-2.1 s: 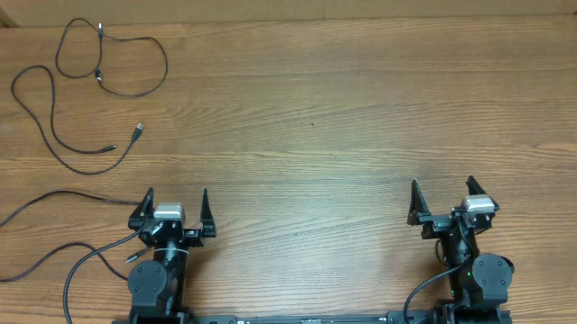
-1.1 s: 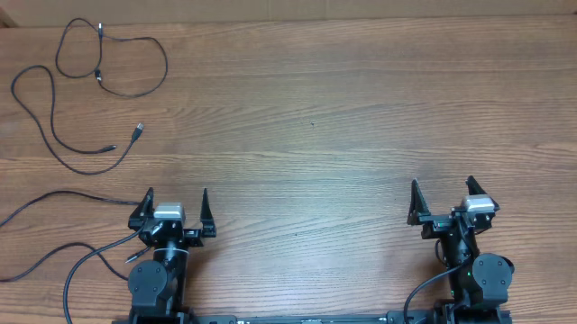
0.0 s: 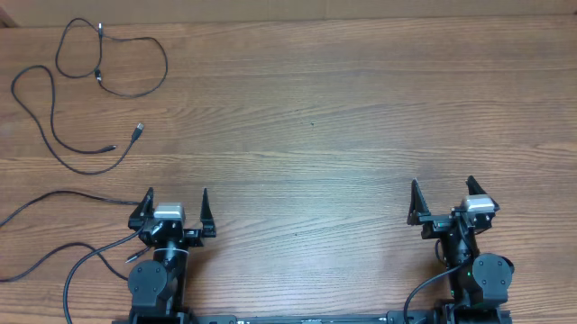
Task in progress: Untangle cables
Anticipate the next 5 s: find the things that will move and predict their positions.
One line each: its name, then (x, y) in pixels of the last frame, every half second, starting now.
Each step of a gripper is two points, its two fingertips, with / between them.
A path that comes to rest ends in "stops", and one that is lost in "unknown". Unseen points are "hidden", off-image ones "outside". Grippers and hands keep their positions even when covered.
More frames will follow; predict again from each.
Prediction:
black cable with silver plugs: (83, 238) (83, 238) (83, 238) (83, 238) (83, 238) (83, 238) (91, 228) (105, 212) (198, 177) (278, 149) (324, 119)
robot's left gripper: (155, 189)/(204, 190) (157, 187)/(206, 189) (184, 175)/(232, 199) (158, 148)/(214, 158) (105, 169)/(138, 131) (73, 216)/(92, 178) (86, 212)/(94, 196) (93, 159)/(93, 159) (252, 105)/(252, 105) (335, 73)/(335, 73) (356, 50)/(356, 50)
robot's right gripper: (416, 182)/(466, 178) (406, 184)/(454, 174) (378, 231)/(407, 187) (401, 191)/(440, 168) (376, 169)/(403, 174) (353, 165)/(389, 174) (352, 161)/(389, 169) (343, 157)/(376, 163) (342, 130)/(357, 125) (370, 115)/(385, 120) (347, 122)/(365, 113)

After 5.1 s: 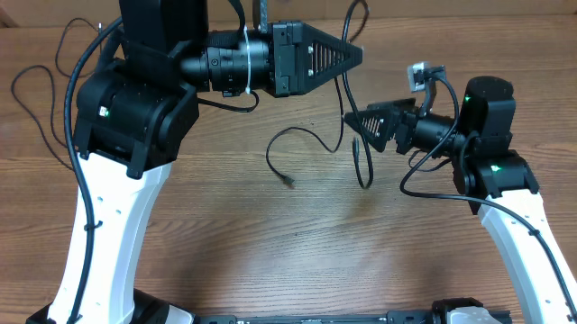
black cable with silver plugs: (334, 112) (340, 130) (343, 136) (326, 126) (317, 136) (307, 145) (301, 152) (300, 153) (299, 151) (299, 149) (297, 104)
robot's left gripper: (359, 56)/(359, 56) (365, 67)/(365, 67) (377, 77)/(377, 77) (308, 65)/(309, 65) (225, 91)/(245, 84) (232, 95)/(267, 81) (262, 104)/(286, 81) (276, 92)/(286, 81) (281, 84)/(284, 81) (285, 75)/(285, 75) (292, 21)/(292, 21)
robot's right gripper: (348, 116)/(368, 106) (335, 102)/(359, 85) (329, 95)/(341, 85) (334, 92)/(334, 92) (342, 83)/(342, 83) (326, 92)/(326, 92) (284, 96)/(284, 96) (286, 92)/(286, 92) (286, 93)/(286, 93) (285, 96)/(291, 91) (405, 85)/(416, 119)

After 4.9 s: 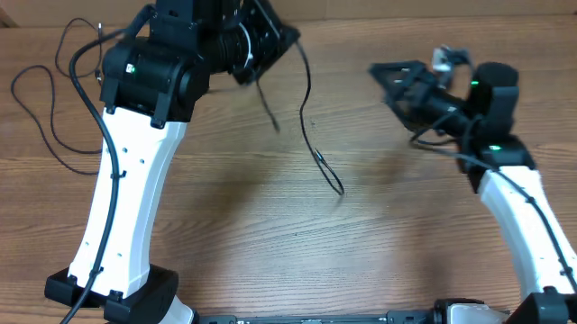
black cable with silver plugs: (301, 110) (285, 92) (289, 108) (299, 117) (301, 125) (292, 130) (283, 134) (305, 146) (308, 151) (310, 155) (322, 135)
robot's left gripper: (295, 29)/(296, 28) (282, 21)/(282, 21) (307, 14)/(307, 14) (289, 38)/(290, 37) (310, 34)/(311, 34) (297, 37)/(297, 37) (306, 57)/(306, 57) (306, 78)/(306, 78) (311, 94)/(312, 94) (315, 100)/(315, 100) (304, 102)/(339, 78)
robot's right gripper: (381, 73)/(392, 100) (454, 111)/(467, 152) (461, 112)/(474, 153) (461, 112)/(474, 153) (461, 112)/(474, 154) (460, 112)/(474, 154) (444, 110)/(456, 150) (338, 128)/(360, 124) (313, 127)/(324, 117) (316, 121)/(316, 120) (341, 92)/(341, 92)

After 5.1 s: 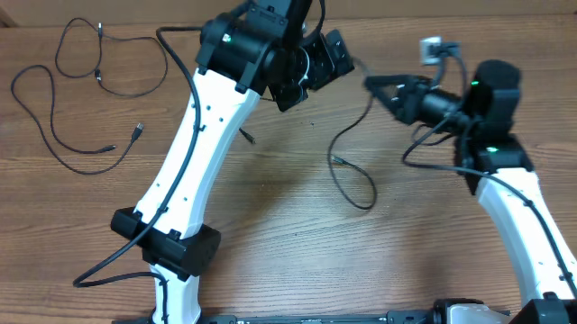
black cable with silver plugs: (325, 131) (438, 112) (537, 151) (539, 154) (541, 158) (541, 158) (541, 153) (541, 128) (535, 117) (528, 110) (530, 110)
robot's left gripper: (307, 92)/(350, 65) (269, 75)/(316, 46) (247, 86)/(297, 61) (245, 89)/(296, 66) (246, 96)/(296, 74) (245, 104)/(295, 85) stops
robot's right gripper: (368, 81)/(368, 81) (528, 71)/(528, 71) outside outside outside (514, 164)/(520, 205) (497, 184)/(502, 196) (536, 136)/(536, 136) (572, 82)/(570, 107) (561, 119)/(567, 162) (574, 139)/outside

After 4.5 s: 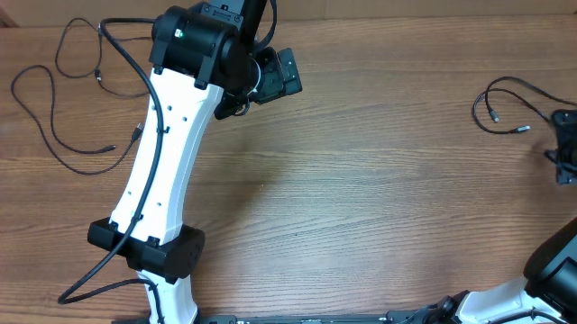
robot's left gripper: (244, 106)/(294, 87) (243, 105)/(294, 88) (243, 105)/(294, 88) (244, 102)/(295, 86) (244, 102)/(295, 86) (245, 101)/(295, 84) (245, 100)/(295, 84) (246, 97)/(297, 80) (232, 97)/(283, 80) (131, 105)/(175, 73) (68, 151)/(97, 112)
robot's right gripper: (561, 119)/(567, 162) (574, 139)/outside outside outside outside outside outside outside outside outside (394, 64)/(416, 85)

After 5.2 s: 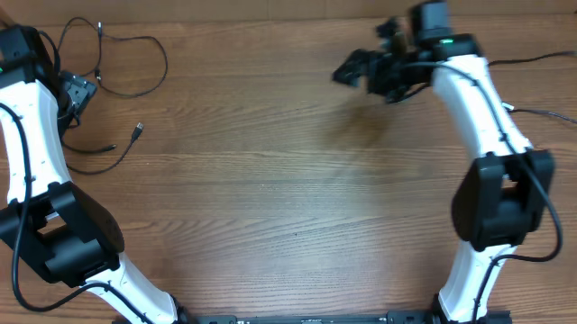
black cable with black plugs: (65, 128) (65, 128) (65, 128) (65, 128) (66, 129) (72, 136) (79, 146) stops
robot's left gripper: (59, 139)/(84, 100) (23, 121)/(60, 92) (2, 130)/(34, 97) (19, 131)/(52, 105) (39, 137)/(56, 124) (58, 146)/(58, 145) (88, 145)/(89, 145) (24, 114)/(48, 81) (29, 139)/(53, 113) (25, 152)/(45, 129) (40, 147)/(40, 147)
robot's right gripper: (336, 79)/(367, 88) (326, 102)/(364, 103) stops

